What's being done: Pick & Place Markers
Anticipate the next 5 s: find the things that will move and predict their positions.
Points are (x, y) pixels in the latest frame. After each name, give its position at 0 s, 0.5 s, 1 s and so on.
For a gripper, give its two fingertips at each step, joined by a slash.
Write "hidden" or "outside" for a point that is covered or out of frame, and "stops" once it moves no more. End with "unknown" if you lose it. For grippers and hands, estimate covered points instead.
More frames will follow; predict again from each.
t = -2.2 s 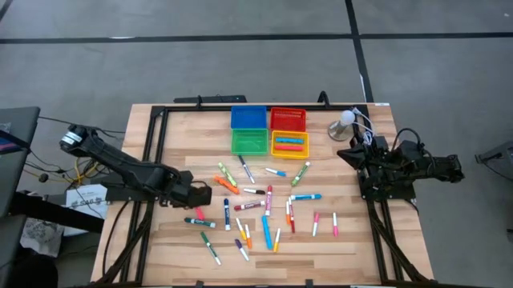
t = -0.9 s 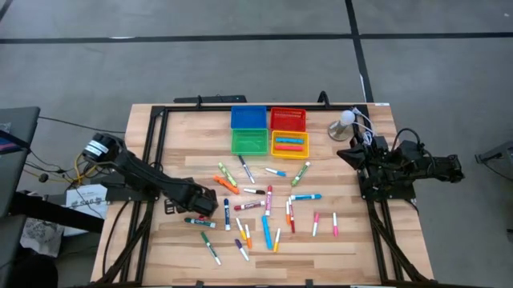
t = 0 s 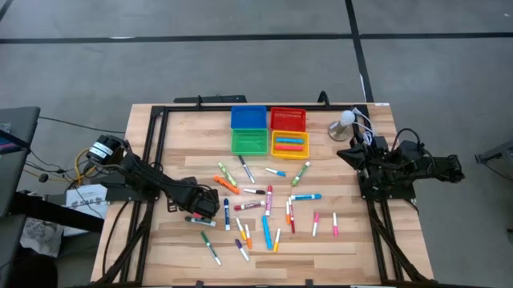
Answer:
pink highlighter: (196, 206) (196, 206) (195, 204) (201, 194) (219, 173) (236, 156) (245, 154) stops
robot's left gripper: (192, 202)/(201, 201) (191, 202)/(200, 201) (194, 200)/(197, 199) (197, 191)/(200, 191) (220, 166)/(222, 167) (239, 155)/(241, 156) (248, 152)/(249, 153) stops
robot's right gripper: (337, 153)/(337, 153) (337, 153)/(337, 153) (337, 153)/(337, 153) (337, 153)/(337, 153) (329, 156)/(329, 156) (312, 161)/(311, 159) (291, 162)/(290, 154) (267, 156)/(265, 147) (252, 150)/(250, 142) (245, 149)/(243, 141) (245, 147)/(243, 140)

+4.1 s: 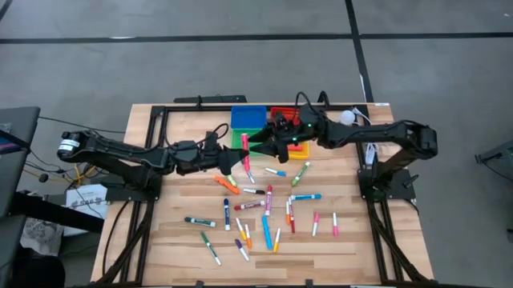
pink highlighter: (245, 152) (246, 152) (246, 153) (247, 153) (248, 154) (248, 154) (248, 153) (252, 147) (263, 143) (278, 143) (292, 142)
robot's left gripper: (248, 151)/(249, 153) (248, 152)/(249, 153) (248, 152)/(249, 153) (249, 152)/(250, 153) (251, 153)/(252, 154) (251, 153)/(252, 154) (251, 153)/(252, 154) (244, 153)/(247, 158) (233, 154)/(238, 160) (231, 150)/(237, 157) (225, 145)/(230, 153)
robot's right gripper: (250, 150)/(247, 142) (245, 148)/(243, 140) (245, 147)/(243, 139) (244, 146)/(243, 138) (243, 147)/(242, 139) (243, 144)/(242, 141) (243, 144)/(242, 141) (245, 136)/(245, 134) (261, 137)/(262, 134) (277, 135)/(278, 132) (282, 139)/(282, 135)

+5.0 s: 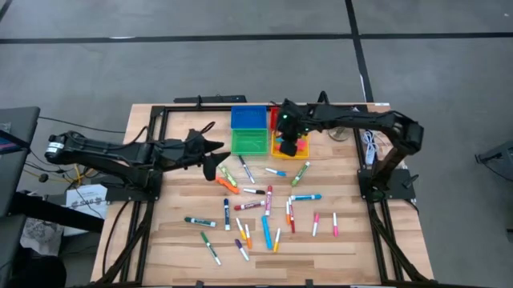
robot's left gripper: (225, 145)/(230, 153) (217, 150)/(223, 158) (211, 152)/(216, 159) (211, 153)/(216, 160) (211, 153)/(216, 160) (214, 158)/(218, 166) (214, 158)/(218, 165) (220, 158)/(223, 165) (238, 158)/(243, 165) (236, 173)/(242, 179) (228, 173)/(232, 184)
robot's right gripper: (282, 139)/(282, 135) (279, 146)/(280, 143) (278, 146)/(279, 143) (278, 148)/(280, 141) (277, 149)/(279, 143) (271, 137)/(273, 131) (277, 129)/(280, 122) (291, 133)/(293, 127) (305, 131)/(307, 126) (316, 134)/(318, 129) (319, 135)/(320, 129)

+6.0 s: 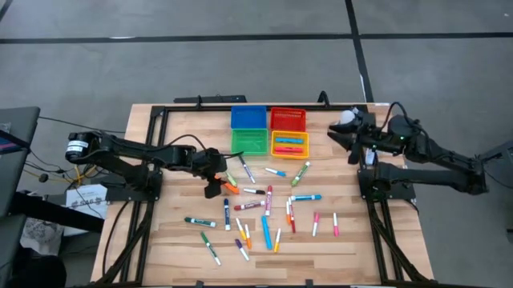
robot's left gripper: (225, 172)/(226, 183) (222, 166)/(224, 177) (223, 167)/(224, 178) (227, 164)/(228, 175) (226, 170)/(225, 181) (228, 168)/(227, 178) (228, 169)/(225, 180) (230, 166)/(228, 177) stops
robot's right gripper: (327, 133)/(328, 127) (324, 130)/(325, 125) (327, 131)/(328, 126) (343, 131)/(344, 126) (338, 136)/(338, 131) (339, 136)/(338, 132) (339, 137)/(339, 132) (337, 139)/(336, 134) (329, 147)/(330, 143) (327, 152)/(329, 147) (327, 152)/(329, 147)

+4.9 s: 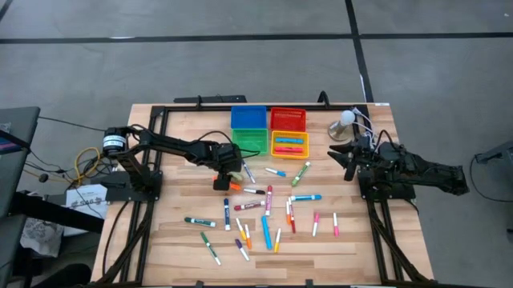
light green highlighter: (231, 172) (229, 174) (229, 173) (234, 164) (242, 148) (247, 139) stops
robot's left gripper: (233, 165)/(232, 176) (232, 172)/(231, 180) (231, 175)/(231, 178) (232, 165)/(232, 168) (245, 145)/(246, 148) (250, 134)/(250, 137) stops
robot's right gripper: (327, 152)/(329, 148) (327, 152)/(329, 147) (327, 152)/(329, 147) (329, 148)/(330, 144) (332, 140)/(332, 136) (312, 146)/(311, 142) (280, 149)/(280, 141) (252, 152)/(252, 143) (243, 150)/(242, 140) (243, 145)/(243, 140) (243, 144)/(243, 141)

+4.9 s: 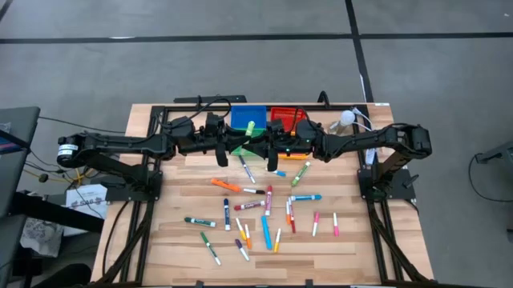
light green highlighter: (247, 138) (247, 138) (247, 136) (250, 134) (260, 130) (276, 127) (288, 133) (293, 139) (289, 142) hidden hidden
robot's left gripper: (250, 134)/(251, 138) (250, 134)/(251, 138) (250, 132)/(251, 141) (236, 125)/(238, 137) (238, 131)/(240, 142) (239, 134)/(241, 145) (237, 140)/(240, 150) (239, 145)/(240, 157) (231, 148)/(231, 160) (226, 149)/(226, 160) (226, 148)/(226, 160)
robot's right gripper: (243, 144)/(243, 142) (243, 144)/(243, 141) (243, 142)/(243, 139) (244, 141)/(244, 139) (257, 137)/(258, 135) (277, 134)/(278, 132) (289, 141)/(291, 139) (295, 146)/(296, 143) (292, 149)/(293, 146) stops

